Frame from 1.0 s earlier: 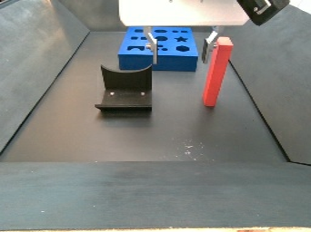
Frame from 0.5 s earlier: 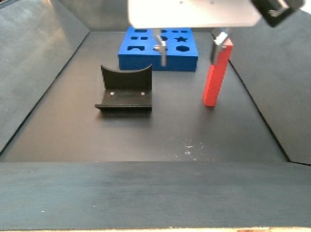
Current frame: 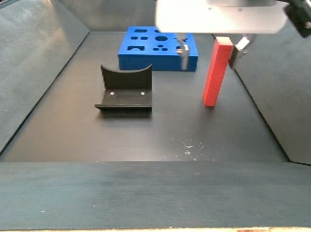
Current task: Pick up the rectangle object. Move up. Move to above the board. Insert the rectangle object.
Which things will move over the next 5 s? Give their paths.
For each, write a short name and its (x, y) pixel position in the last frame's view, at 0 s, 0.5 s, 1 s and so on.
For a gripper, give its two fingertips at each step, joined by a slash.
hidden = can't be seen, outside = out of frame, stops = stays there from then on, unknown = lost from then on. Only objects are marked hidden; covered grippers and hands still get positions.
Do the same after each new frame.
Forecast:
gripper: (190, 67)/(230, 67) (199, 65)/(237, 65) (211, 63)/(228, 62) stops

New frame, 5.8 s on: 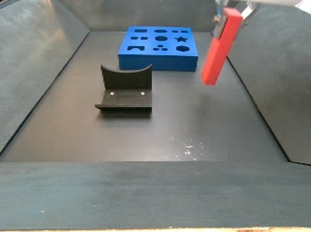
red rectangular block: (222, 47) (224, 32) (216, 18) (202, 10) hidden hidden hidden (148, 3) (147, 4) (144, 6) (142, 8)
gripper: (216, 33)/(233, 35) (221, 15)/(239, 17) outside outside outside outside outside outside outside outside outside

